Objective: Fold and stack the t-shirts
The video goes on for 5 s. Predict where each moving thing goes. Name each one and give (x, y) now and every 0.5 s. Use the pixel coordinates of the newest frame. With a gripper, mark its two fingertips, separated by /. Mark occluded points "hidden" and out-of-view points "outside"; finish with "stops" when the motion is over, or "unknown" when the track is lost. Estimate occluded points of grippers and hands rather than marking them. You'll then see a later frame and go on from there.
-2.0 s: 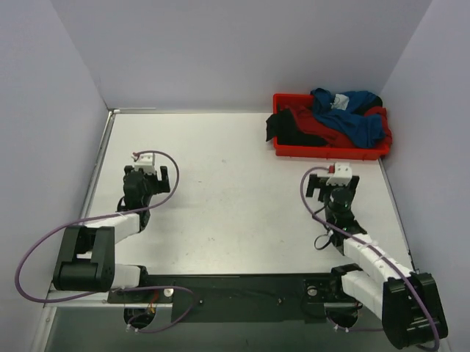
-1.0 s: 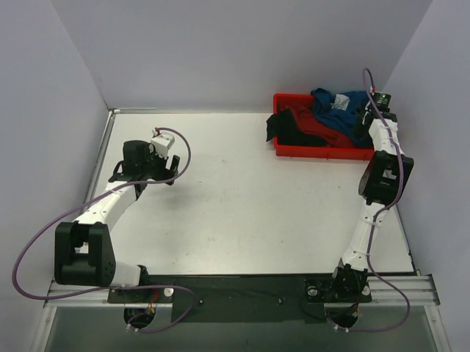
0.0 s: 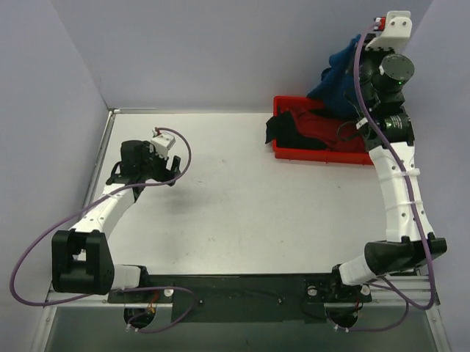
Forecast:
blue t-shirt: (342, 81) (292, 131) (239, 197) (217, 224) (217, 224) (218, 215) (218, 195) (218, 186) (218, 186) (218, 185) (198, 174)
robot's left gripper: (159, 162)/(179, 172) (135, 155)/(160, 162) (108, 155)/(134, 160) (167, 186)/(183, 204) (195, 216)/(202, 240) (205, 225)/(205, 225) (179, 183)/(179, 184) (140, 158)/(160, 166) (180, 205)/(189, 226) (177, 206)/(178, 206) (114, 152)/(114, 152)
robot's right gripper: (359, 42)/(359, 42) (325, 33)/(325, 33) (221, 129)/(228, 124) (247, 177)/(264, 169) (246, 218)/(247, 217) (270, 214)/(270, 214) (287, 203)/(287, 203) (272, 178)/(290, 177) (257, 219)/(278, 212) (256, 224)/(256, 224) (294, 172)/(294, 172)

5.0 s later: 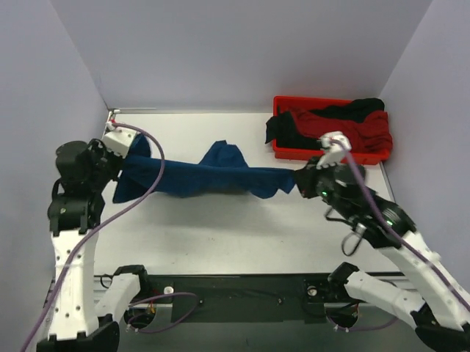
blue t-shirt: (198, 174) (144, 223) (143, 231) (159, 228) (187, 222) (251, 208) (253, 208) (254, 206) (253, 202) (243, 183) (225, 164)
robot's left gripper: (115, 152)/(115, 152) (89, 150)/(89, 150) (124, 165)/(124, 165) (116, 172)/(116, 172) (131, 175)/(131, 175) (172, 212)/(182, 231) (173, 219)/(180, 237) (180, 218)/(185, 239) (184, 219)/(187, 228) (178, 209)/(178, 209) (71, 122)/(71, 122)
robot's right gripper: (293, 172)/(293, 172) (333, 160)/(333, 160) (234, 221)/(241, 206) (187, 259)/(197, 248) (251, 201)/(251, 201) (299, 172)/(315, 170) (273, 223)/(291, 219) (271, 235)/(271, 235) (296, 199)/(296, 199) (317, 174)/(317, 174) (368, 134)/(368, 134)

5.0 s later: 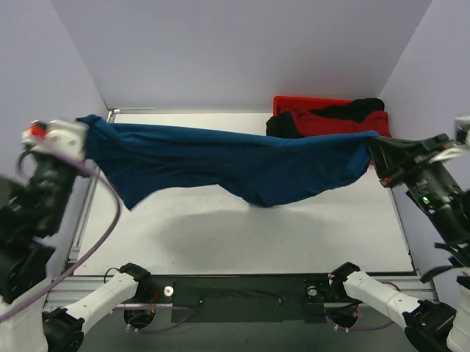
blue t-shirt: (226, 160) (206, 214) (213, 211) (204, 184) (206, 178) (206, 180) (206, 180) (204, 180) (213, 184) stops
robot's left gripper: (85, 121)/(85, 121) (30, 148)/(30, 148) (121, 137)/(121, 137) (129, 150)/(129, 150) (114, 128)/(127, 129) (107, 137)/(130, 143) (129, 208)/(140, 228) (129, 212)/(129, 212) (142, 209)/(142, 209) (142, 213)/(142, 213) (144, 213)/(144, 213)
robot's right gripper: (364, 132)/(364, 132) (354, 147)/(354, 147) (255, 111)/(255, 111) (244, 125)/(244, 125) (245, 102)/(250, 103) (251, 148)/(270, 146) (263, 224)/(279, 223) (260, 216)/(260, 216) (273, 204)/(276, 203) (284, 208)/(299, 205) (293, 226)/(306, 225)

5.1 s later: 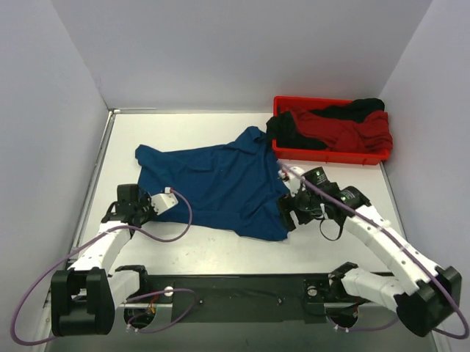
blue t-shirt: (215, 186) (215, 186) (215, 186) (215, 186) (215, 185) (214, 184) (210, 175) (196, 147) (167, 69) (193, 144) (198, 183)
robot's left gripper: (144, 212)/(144, 212) (147, 208)/(147, 208) (148, 209)/(148, 209) (148, 207)/(148, 207) (137, 202)/(137, 202) (127, 197)/(127, 197) (121, 219)/(121, 219) (98, 129)/(98, 129) (48, 38)/(48, 38) (118, 178)/(118, 178) (123, 229)/(132, 247)
robot's right gripper: (282, 224)/(297, 214) (299, 240)/(294, 220) (296, 240)/(288, 224) (289, 224)/(289, 224) (272, 227)/(272, 227) (279, 196)/(279, 196) (293, 217)/(293, 217) (251, 72)/(251, 72) (276, 18)/(276, 18) (265, 176)/(265, 176) (273, 225)/(273, 225)

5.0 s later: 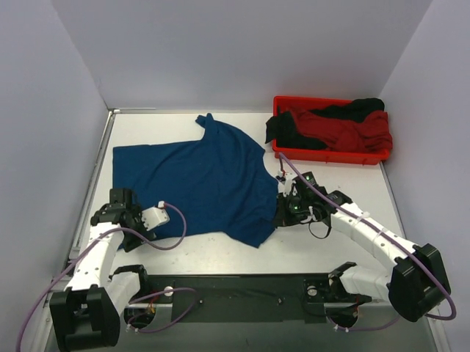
blue t-shirt: (198, 183) (198, 180) (197, 176) (197, 172) (197, 170) (196, 169) (195, 168) (195, 167) (195, 166) (191, 169) (191, 169)
robot's left gripper: (124, 227)/(133, 246) (122, 242)/(127, 255) (122, 225)/(122, 225) (121, 201)/(121, 201) (120, 198)/(120, 198) (120, 196)/(120, 196) (95, 172)/(107, 177) (122, 200)/(133, 211) (127, 204)/(127, 204) (128, 216)/(128, 216) (127, 216)/(127, 216)
robot's right gripper: (273, 225)/(273, 225) (278, 221)/(278, 221) (275, 193)/(275, 193) (258, 160)/(258, 160) (253, 150)/(253, 150) (256, 146)/(256, 146) (256, 140)/(267, 138) (271, 185)/(285, 185) (277, 191)/(277, 191) (273, 197)/(282, 198) (270, 193)/(270, 193)

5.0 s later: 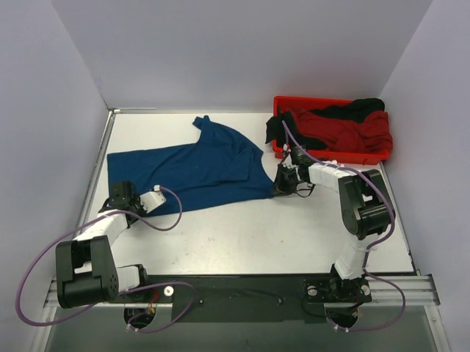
blue t-shirt: (191, 169) (208, 196) (213, 208) stops
robot's left gripper: (128, 216)/(128, 216) (137, 236)/(137, 236) (146, 198)/(150, 212) (249, 217)/(249, 225) (269, 217)/(269, 224) (266, 224)/(266, 232) (265, 223)/(265, 223) (252, 200)/(252, 200) (236, 190)/(237, 192) (216, 168)/(226, 182) (124, 158)/(139, 165)
robot's right gripper: (271, 195)/(271, 195) (293, 230)/(293, 230) (300, 224)/(307, 226) (287, 237)/(287, 237) (290, 238)/(290, 238) (290, 237)/(290, 237) (292, 238)/(292, 238) (292, 238)/(292, 238) (291, 237)/(291, 237) (291, 207)/(302, 209) (266, 151)/(276, 149)

